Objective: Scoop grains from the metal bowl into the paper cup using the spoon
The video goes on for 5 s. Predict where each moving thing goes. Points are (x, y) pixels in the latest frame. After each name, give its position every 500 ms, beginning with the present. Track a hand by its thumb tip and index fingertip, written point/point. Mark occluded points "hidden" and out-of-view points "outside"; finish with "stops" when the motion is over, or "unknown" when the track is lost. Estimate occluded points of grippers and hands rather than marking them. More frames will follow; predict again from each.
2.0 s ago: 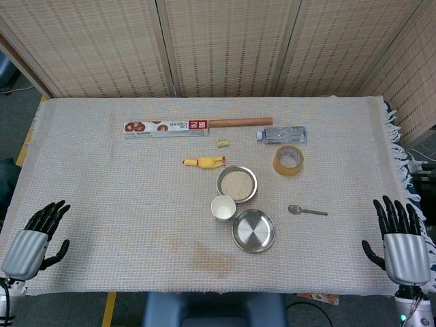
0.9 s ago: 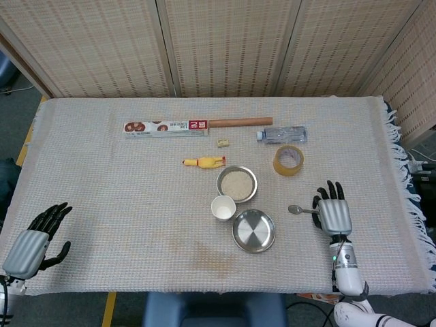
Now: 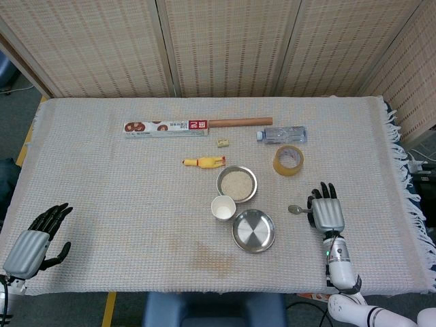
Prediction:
small metal spoon: (307, 211) (307, 211) (307, 212) (308, 211) (308, 210) (308, 206) (299, 189) (270, 172) (258, 173) (251, 178) (247, 183)
right robot hand: (310, 212)/(310, 204) (307, 213)/(307, 205) (307, 213)/(307, 206) (308, 213)/(308, 207) (308, 212)/(308, 207) (308, 208)/(308, 202) (299, 191)/(298, 186) (268, 175)/(266, 169) (255, 176)/(253, 171) (247, 182)/(245, 176) (245, 186)/(243, 181)

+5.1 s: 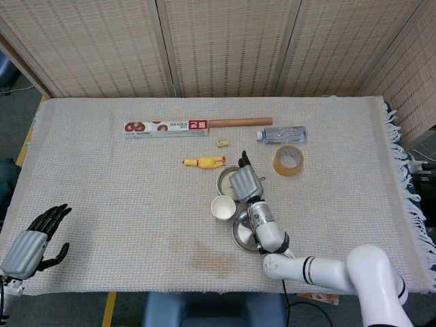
small metal spoon: (247, 184) (249, 185) (252, 185) (250, 186) (239, 196) (240, 196) (237, 195) (230, 197) (239, 195) (249, 208) (260, 226)
right robot hand: (245, 187)/(243, 181) (249, 187)/(247, 181) (253, 188)/(251, 182) (251, 189)/(249, 183) (240, 199)/(237, 193) (239, 199)/(236, 194) (235, 198)/(232, 193) (233, 198)/(231, 191) (237, 198)/(233, 192) (252, 211)/(249, 204) (261, 229)/(259, 222)

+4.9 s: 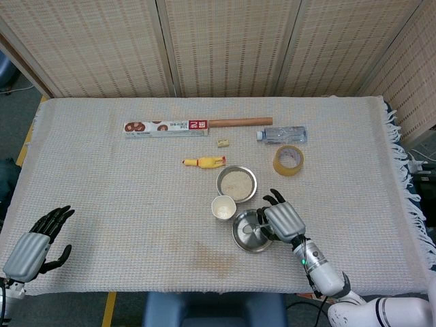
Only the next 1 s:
right robot hand: (262, 228)/(260, 221) (256, 232)/(253, 225) (267, 229)/(256, 204)

